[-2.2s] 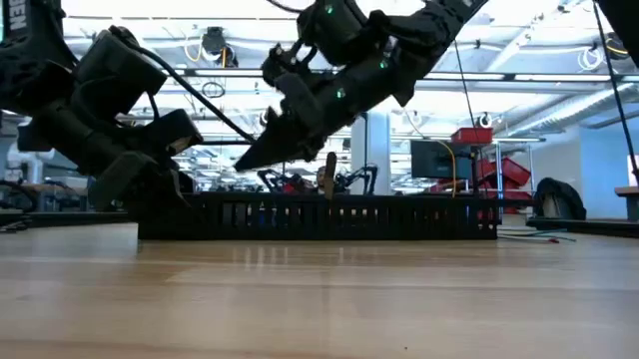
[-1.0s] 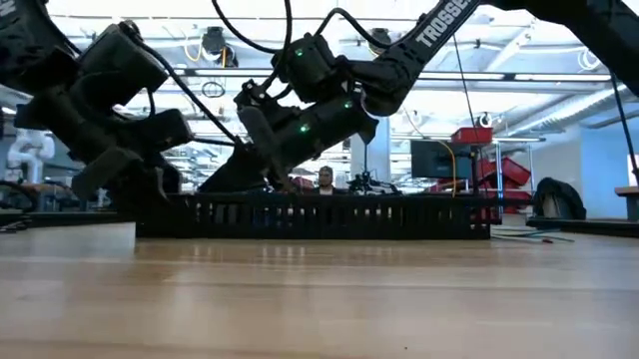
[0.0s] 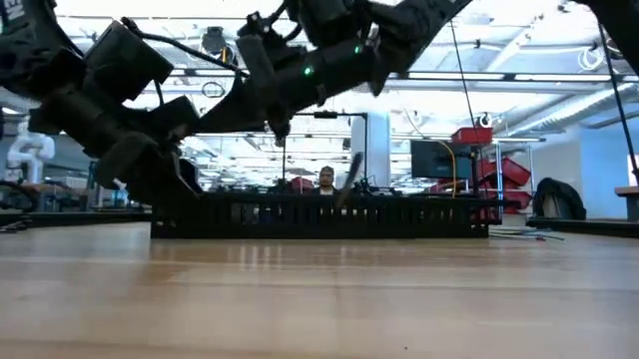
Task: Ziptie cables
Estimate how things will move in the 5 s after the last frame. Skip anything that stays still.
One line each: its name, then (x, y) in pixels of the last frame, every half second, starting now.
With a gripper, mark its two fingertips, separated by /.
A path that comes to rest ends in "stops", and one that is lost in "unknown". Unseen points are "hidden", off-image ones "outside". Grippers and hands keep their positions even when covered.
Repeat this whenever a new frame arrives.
black cable tie strap: (348, 181) (337, 181) (324, 179) (314, 180) (305, 181) (319, 183) (333, 186) (347, 189) (358, 190) (360, 193) (354, 195)
bundle of thin coloured cables: (512, 233) (512, 233) (512, 234) (513, 234) (513, 234) (509, 234) (505, 233) (501, 232) (493, 231) (484, 230) (481, 229)
left gripper: (207, 212)/(214, 209) (196, 205)/(201, 200) (188, 205)/(192, 198) (188, 211)/(191, 204) (188, 216)/(190, 209) (196, 220)/(198, 213) (204, 223)/(206, 216) (212, 226)/(215, 219) (209, 226)/(212, 219) (206, 225)/(209, 218) (195, 223)/(198, 216)
right gripper: (187, 133)/(189, 128) (204, 133)/(204, 128) (205, 124)/(204, 118) (203, 117)/(201, 111) (201, 110)/(199, 104) (209, 139)/(209, 133) (217, 169)/(219, 163) (226, 198)/(229, 192) (225, 198)/(228, 192) (206, 193)/(208, 187) (197, 192)/(199, 187)

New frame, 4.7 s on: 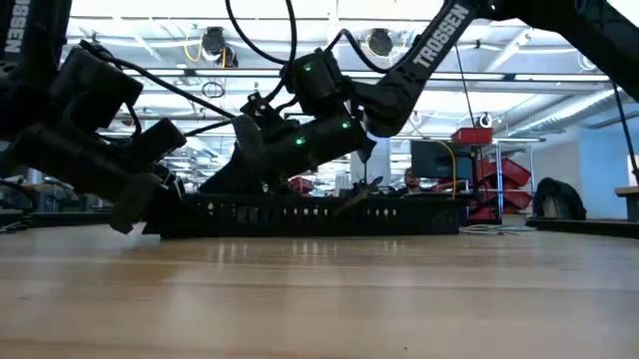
black slotted cable duct: (310, 215) (308, 215) (312, 215) (316, 215) (319, 215) (318, 215) (318, 215) (304, 215) (295, 214) stops
black cable tie strap: (359, 196) (350, 194) (324, 186) (312, 187) (299, 188) (332, 187) (330, 188) (317, 185) (310, 184) (321, 190) (336, 191)
bundle of thin coloured cables: (482, 229) (480, 229) (488, 230) (495, 232) (501, 233) (493, 231) (493, 231) (480, 231) (471, 230) stops
left gripper: (206, 225)/(209, 218) (188, 221)/(192, 214) (182, 216)/(185, 209) (182, 219)/(185, 212) (182, 221)/(185, 214) (189, 221)/(192, 214) (189, 221)/(192, 214) (188, 223)/(192, 216) (188, 224)/(192, 217) (199, 222)/(204, 215) (211, 204)/(216, 198)
right gripper: (199, 192)/(200, 187) (197, 191)/(199, 186) (198, 190)/(199, 185) (204, 190)/(204, 185) (210, 189)/(210, 184) (197, 193)/(198, 188) (204, 178)/(202, 174) (192, 188)/(193, 183) (189, 194)/(191, 188) (192, 193)/(194, 188) (205, 140)/(202, 134)

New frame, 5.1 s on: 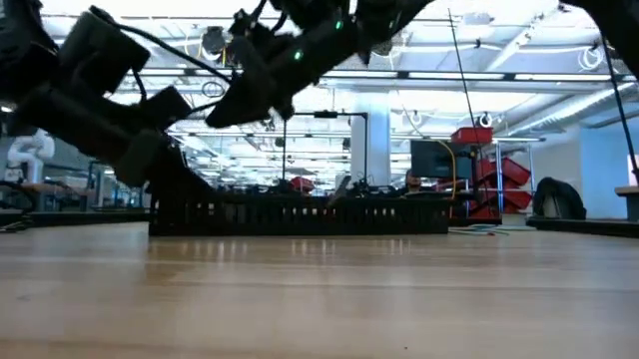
black slotted cable duct: (299, 215) (299, 215) (299, 215) (300, 215) (305, 215) (314, 215) (324, 215) stops
black cable tie strap: (338, 191) (318, 188) (317, 188) (315, 188) (323, 189) (337, 191) (351, 193) stops
bundle of thin coloured cables: (473, 230) (473, 230) (473, 230) (474, 230) (477, 230) (482, 230) (488, 229) stops
left gripper: (213, 199)/(218, 193) (170, 209)/(174, 203) (168, 209)/(173, 203) (169, 210)/(174, 205) (176, 213)/(181, 208) (184, 216)/(189, 211) (190, 219)/(195, 213) stops
right gripper: (209, 127)/(205, 121) (219, 140)/(215, 134) (215, 140)/(211, 134) (218, 162)/(215, 156) (217, 189)/(217, 184) (214, 197)/(215, 192) (212, 197)/(214, 191) (211, 195)/(212, 189) stops

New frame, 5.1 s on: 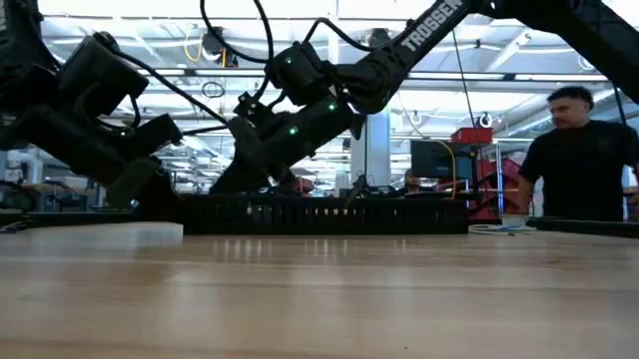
black cable tie strap: (354, 191) (356, 191) (356, 191) (356, 191) (359, 192) (367, 193) (374, 193) stops
bundle of thin coloured cables: (489, 229) (491, 229) (491, 229) (492, 229) (495, 230) (498, 230) stops
left gripper: (190, 219)/(195, 213) (191, 219)/(196, 213) (191, 219)/(196, 213) (191, 219)/(196, 213) (192, 193)/(194, 183) (192, 127)/(188, 109) (193, 61)/(182, 34) (184, 57)/(171, 30) (174, 69)/(160, 43) (171, 78)/(159, 54) (168, 87)/(159, 65)
right gripper: (208, 196)/(209, 190) (213, 197)/(214, 192) (213, 197)/(214, 192) (215, 186)/(215, 181) (220, 170)/(218, 164) outside outside outside (463, 82)/(471, 66) (472, 112)/(477, 100) (482, 142)/(483, 135)

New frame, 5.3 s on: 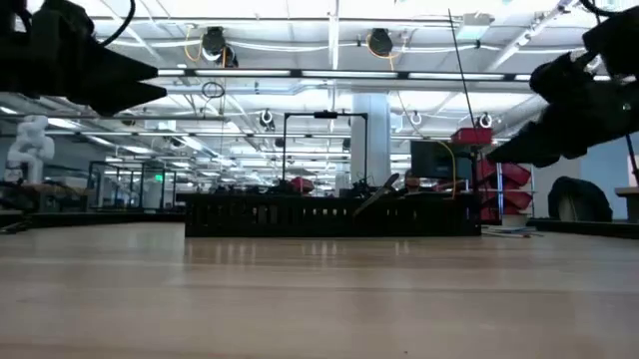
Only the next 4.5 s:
left gripper: (167, 93)/(159, 72) (167, 94)/(161, 74) (169, 99)/(164, 82) (171, 104)/(165, 88) stops
right gripper: (487, 160)/(486, 156) (487, 144)/(486, 140) (487, 110)/(493, 101) (483, 83)/(495, 72) stops

